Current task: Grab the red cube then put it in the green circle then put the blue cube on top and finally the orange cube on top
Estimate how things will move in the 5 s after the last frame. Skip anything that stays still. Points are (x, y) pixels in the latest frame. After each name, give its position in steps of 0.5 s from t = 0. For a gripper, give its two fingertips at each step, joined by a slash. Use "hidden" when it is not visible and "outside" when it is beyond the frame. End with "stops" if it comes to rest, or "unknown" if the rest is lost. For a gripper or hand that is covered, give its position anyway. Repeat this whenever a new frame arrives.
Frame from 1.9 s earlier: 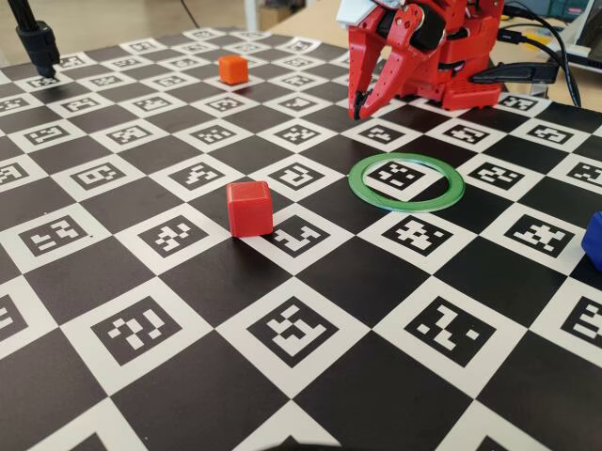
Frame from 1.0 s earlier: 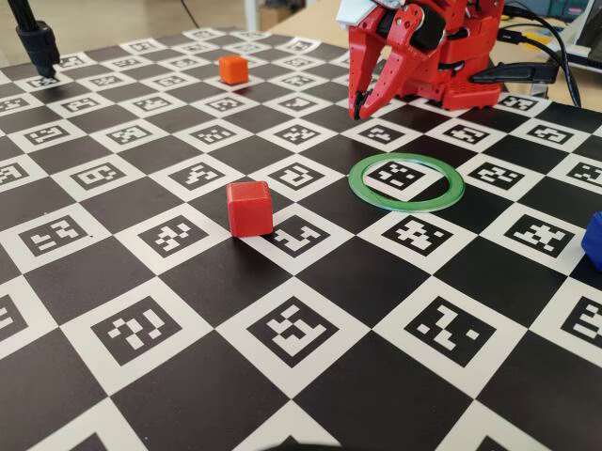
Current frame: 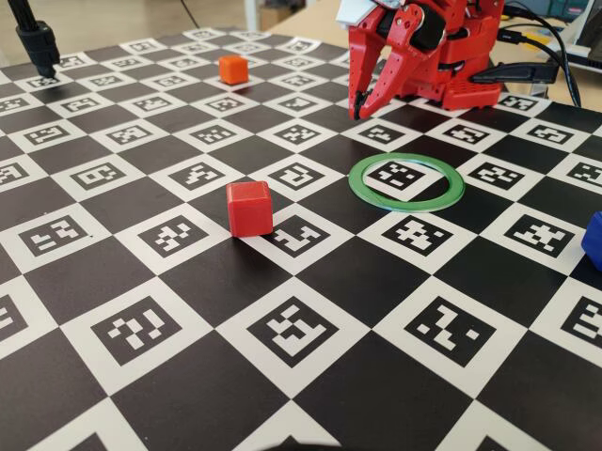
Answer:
red robot gripper: (362, 117)/(355, 119) (361, 116)/(354, 118) (356, 51)/(350, 53) outside (299, 0)/(381, 11) (244, 47)/(357, 62) (195, 124)/(317, 126) (155, 188)/(285, 180) (155, 199)/(284, 191) (155, 210)/(284, 203) (154, 214)/(283, 211)

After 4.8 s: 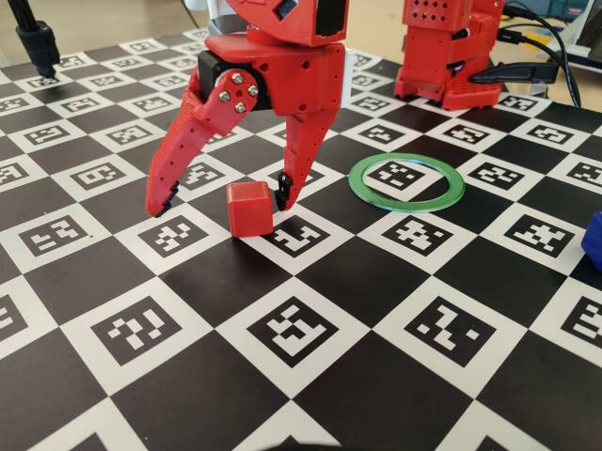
red cube: (249, 209) (249, 209) (249, 209) (249, 209) (249, 211) (245, 174) (275, 95) (356, 44) (405, 69) (410, 95) (417, 117)
red robot gripper: (155, 216)/(283, 210) (151, 212)/(282, 214) (148, 208)/(281, 219) (154, 213)/(282, 221) (194, 226)/(279, 227) (213, 195)/(273, 193) (242, 117)/(299, 114) (327, 67)/(373, 60) (382, 92)/(421, 80) (388, 118)/(426, 101) (396, 139)/(432, 119)

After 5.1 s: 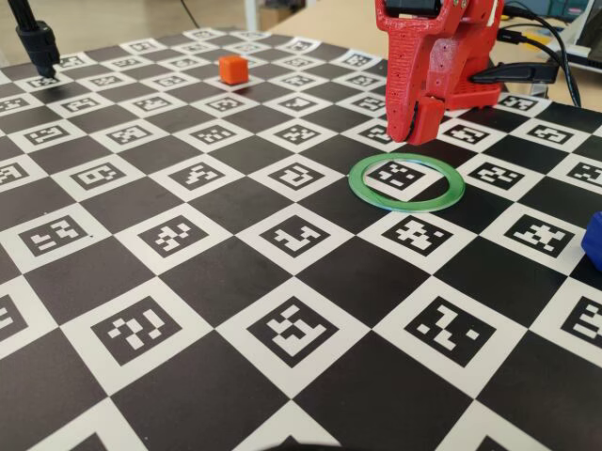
red cube: (419, 120) (418, 133) (421, 143) (420, 153) (407, 159) (404, 162) stops
red robot gripper: (398, 142)/(434, 122) (399, 155)/(432, 134) (404, 165)/(434, 144) (402, 177)/(432, 153) (389, 181)/(421, 157) (387, 185)/(420, 160) (392, 187)/(423, 162) (383, 189)/(424, 162) (367, 192)/(424, 162) (356, 185)/(424, 156) (354, 150)/(423, 127)

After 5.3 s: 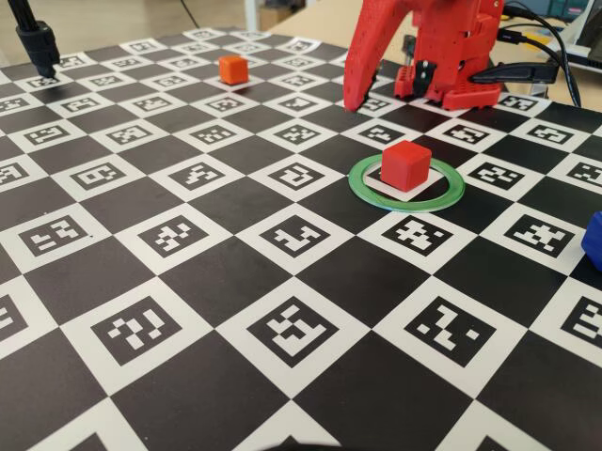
red robot gripper: (352, 112)/(420, 96) (401, 79)/(478, 77) (493, 101)/(557, 92) (600, 160)/(600, 141) outside outside (599, 271)/(600, 221) outside outside outside (600, 263)/(600, 228)

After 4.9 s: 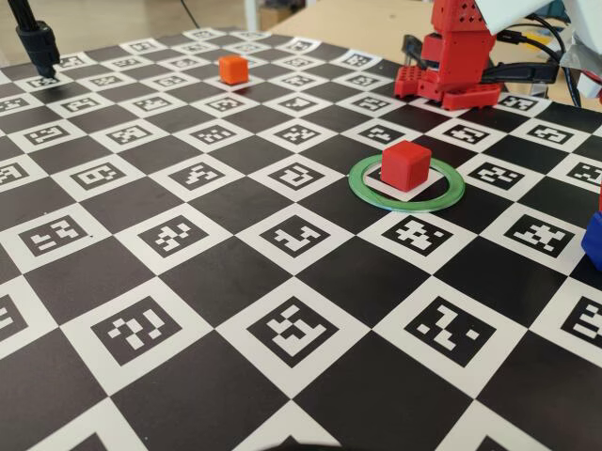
blue cube: (600, 241) (600, 241) (600, 241) (600, 241) (600, 238) (600, 221) (600, 204) (570, 174) (493, 126) (417, 77) (376, 54)
red robot gripper: (600, 263)/(600, 227) (600, 265)/(600, 230) (600, 265)/(600, 231) (600, 263)/(600, 232) (600, 257)/(600, 228) (600, 238)/(600, 210) (600, 218)/(600, 191) (569, 187)/(574, 162) (486, 138)/(503, 115) (403, 89)/(433, 68) (359, 65)/(395, 45)

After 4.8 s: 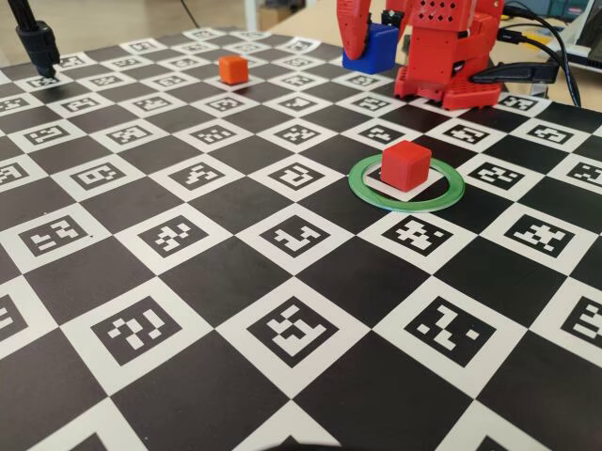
blue cube: (371, 48) (383, 62) (396, 77) (408, 91) (402, 108) (410, 121) (411, 124) (411, 128) (410, 131) stops
red robot gripper: (354, 59)/(390, 39) (366, 74)/(402, 54) (379, 88)/(414, 68) (391, 102)/(426, 83) (385, 119)/(420, 100) (394, 133)/(427, 113) (396, 136)/(428, 115) (397, 139)/(429, 118) (396, 143)/(428, 122) (391, 140)/(430, 119) (385, 133)/(434, 112)

